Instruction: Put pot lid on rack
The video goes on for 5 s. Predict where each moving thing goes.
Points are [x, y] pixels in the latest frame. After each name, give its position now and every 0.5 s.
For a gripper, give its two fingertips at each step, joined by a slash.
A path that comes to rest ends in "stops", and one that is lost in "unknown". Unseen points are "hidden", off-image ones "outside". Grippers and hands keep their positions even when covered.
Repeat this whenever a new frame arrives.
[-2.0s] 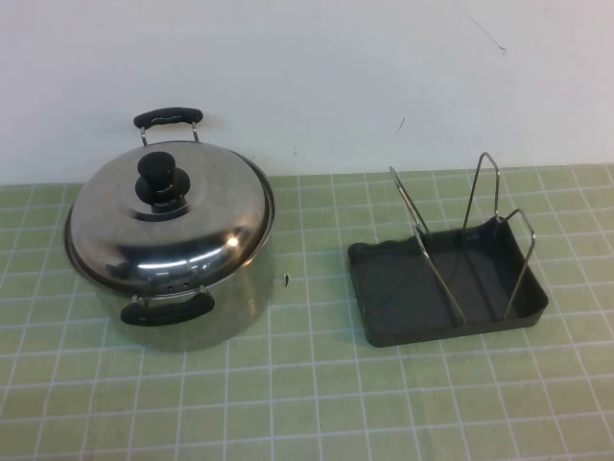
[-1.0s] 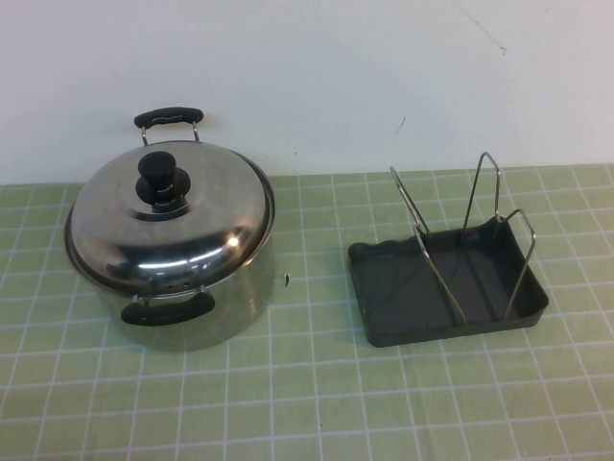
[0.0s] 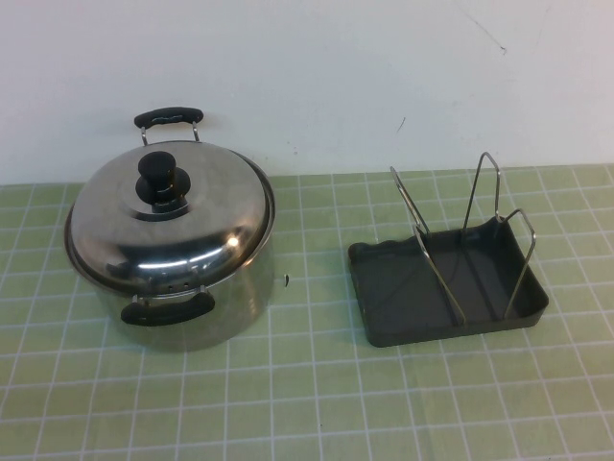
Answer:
steel pot lid with black knob: [169, 217] [169, 217] [169, 217] [169, 217] [169, 217] [169, 217] [173, 207] [186, 167] [251, 63] [404, 72] [453, 58]
robot's left gripper: outside outside outside outside/[1, 131] [107, 136]/[168, 142] [133, 147]/[181, 158] [155, 161]/[183, 169] [149, 105]/[180, 113] outside outside outside

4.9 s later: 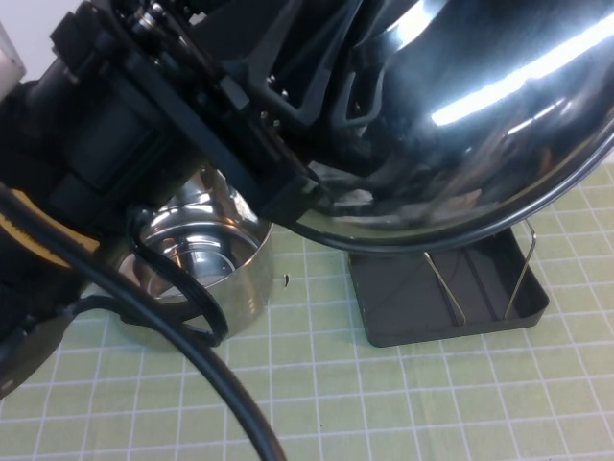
steel pot lid with black knob: [447, 60] [475, 54] [436, 50] [429, 56] [421, 62] [435, 68] [481, 76] [528, 83] [507, 126] [469, 179] [461, 205]
robot's left gripper: outside outside outside outside outside outside outside [317, 19]/[382, 50] [125, 149]/[125, 149] [184, 249]/[185, 249] [190, 251]/[191, 251]
robot's right gripper: outside outside/[568, 55] outside/[559, 40] outside outside outside/[604, 45] outside [573, 18]/[575, 16] [462, 148]/[466, 145] [422, 219]/[426, 216] [415, 233]/[444, 209]

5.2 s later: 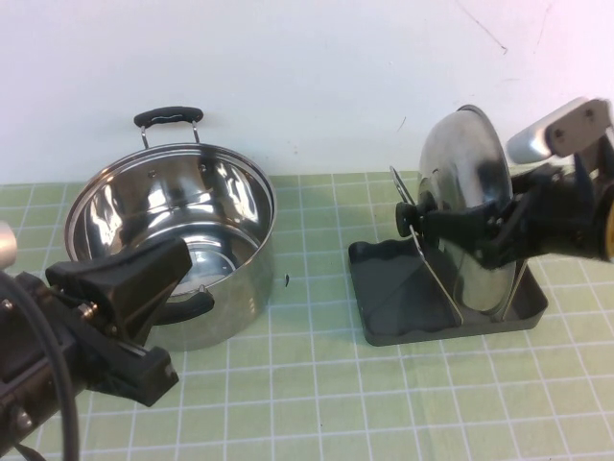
robot's left gripper: [191, 252]/[191, 252] [168, 254]/[168, 254] outside [121, 412]/[122, 412] [163, 372]/[163, 372] [135, 375]/[135, 375] [134, 376]/[134, 377] [21, 416]/[21, 416] outside outside outside
robot's right gripper: [431, 222]/[466, 196] [527, 150]/[578, 107] outside outside outside outside stops

